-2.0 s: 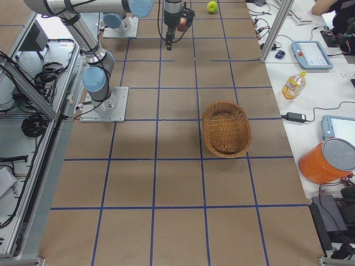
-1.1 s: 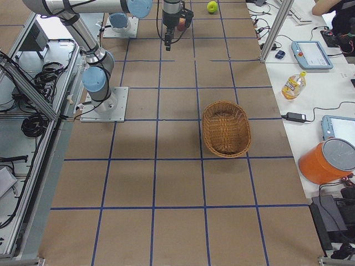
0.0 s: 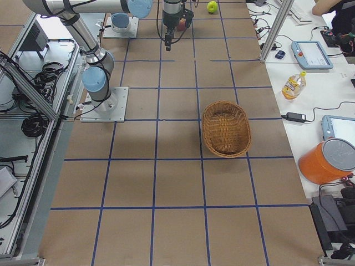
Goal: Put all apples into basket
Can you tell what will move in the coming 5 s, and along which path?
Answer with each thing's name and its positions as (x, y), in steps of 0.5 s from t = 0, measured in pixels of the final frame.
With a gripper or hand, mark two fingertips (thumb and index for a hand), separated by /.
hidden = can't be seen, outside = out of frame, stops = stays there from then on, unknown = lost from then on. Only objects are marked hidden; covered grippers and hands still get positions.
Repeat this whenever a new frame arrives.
red apple: (181, 24) (181, 24) (182, 25) (184, 34) (186, 43) (187, 50) (188, 55) stops
robot's left gripper: (179, 14)/(180, 19) (179, 18)/(181, 24) (180, 20)/(182, 25) (183, 23)/(185, 28) (186, 37)/(187, 42) (184, 48)/(186, 53) (188, 43)/(191, 49) (188, 14)/(191, 21) (176, 1)/(181, 7) stops
robot's right gripper: (171, 39)/(168, 50) (172, 39)/(168, 50) (173, 39)/(170, 50) (173, 39)/(170, 50) (173, 41)/(170, 52) (173, 42)/(170, 53) (177, 49)/(174, 60) (186, 52)/(180, 62) (192, 48)/(184, 56) stops

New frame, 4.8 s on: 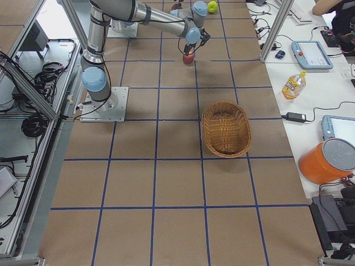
red apple: (188, 57) (188, 57) (189, 57) (193, 60) (206, 75) (220, 89) (228, 106) (231, 120) (233, 126) (234, 132) (235, 137)
dark red apple: (176, 9) (176, 9) (176, 9) (177, 9) (177, 8) (178, 7) (182, 12) (187, 23) (187, 37) (188, 50) (188, 57)
robot's left gripper: (176, 2)/(180, 7) (176, 4)/(180, 9) (175, 6)/(178, 11) (175, 6)/(178, 11) (175, 5)/(177, 11) (176, 6)/(177, 11) (180, 5)/(181, 11) (186, 24)/(189, 29) (183, 43)/(187, 48) (184, 50)/(188, 56) (192, 34)/(195, 40)
robot's right gripper: (193, 47)/(186, 55) (192, 51)/(185, 58) (192, 53)/(186, 60) (195, 50)/(190, 56) (211, 55)/(206, 62) (224, 79)/(221, 88) (232, 100)/(231, 110) (233, 115)/(232, 125) (225, 118)/(224, 128) (224, 119)/(223, 130) (227, 110)/(226, 123)

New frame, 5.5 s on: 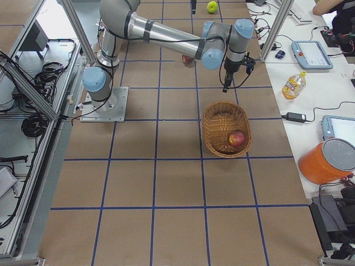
dark red apple: (187, 57) (187, 57) (187, 57) (187, 57) (187, 57) (187, 57) (190, 56) (197, 64) (207, 84) (218, 104) (221, 120)
green apple: (212, 7) hidden hidden hidden (212, 7) (212, 7) (212, 6) (212, 12) (210, 28) (209, 43) (206, 54)
robot's left gripper: (194, 8)/(194, 15) outside outside outside outside (213, 1)/(213, 5) (212, 4)/(212, 7) (213, 2)/(214, 5) (215, 13)/(218, 16) (213, 39)/(217, 43) (204, 51)/(206, 57)
robot's right gripper: (227, 82)/(225, 93) (218, 52)/(213, 61) (204, 45)/(202, 54) (195, 47)/(195, 56) (191, 51)/(192, 59) (187, 52)/(188, 60) (187, 54)/(189, 62) (199, 53)/(200, 61) (219, 79)/(219, 89) (223, 100)/(222, 111) (224, 119)/(223, 131)

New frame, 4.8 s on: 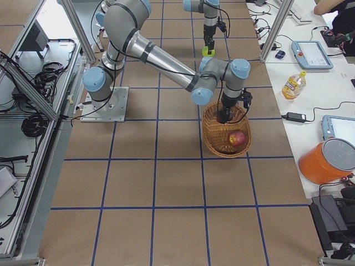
dark red apple: (224, 116) (218, 124) (214, 130) stops
green apple: (208, 52) (204, 55) (202, 58) hidden (202, 58) (202, 58) (202, 58) (203, 58) (208, 58) (213, 58) (217, 67)
robot's left gripper: (207, 48)/(210, 54) (203, 49)/(206, 55) (205, 32)/(208, 39) (201, 10)/(202, 17) outside/(192, 5) outside outside outside outside stops
robot's right gripper: (223, 112)/(222, 123) (222, 122)/(221, 135) (223, 105)/(221, 118) (222, 70)/(217, 79) (215, 52)/(208, 60) (207, 47)/(201, 55) (206, 48)/(201, 56) (203, 49)/(202, 58) (201, 53)/(200, 62) (207, 52)/(206, 59) (221, 68)/(220, 76)

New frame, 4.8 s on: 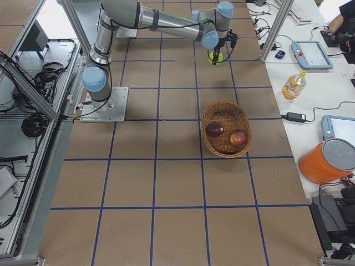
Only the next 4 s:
green apple: (216, 58) (218, 78) (220, 99) (220, 110) (218, 111) (216, 113) stops
person's hand: (332, 34)/(328, 34) (332, 34)/(328, 34) (332, 34)/(328, 34) (334, 34)/(330, 35) (337, 35)/(332, 36) (340, 36)/(334, 38) (337, 33)/(332, 35) (330, 28)/(325, 30) (323, 23)/(318, 24)
robot's right gripper: (215, 56)/(214, 65) (223, 84)/(223, 93) (221, 101)/(221, 111) (221, 100)/(221, 112) (216, 77)/(216, 89) (201, 46)/(198, 56) (187, 37)/(184, 48) (182, 39)/(180, 50) (180, 41)/(176, 51)

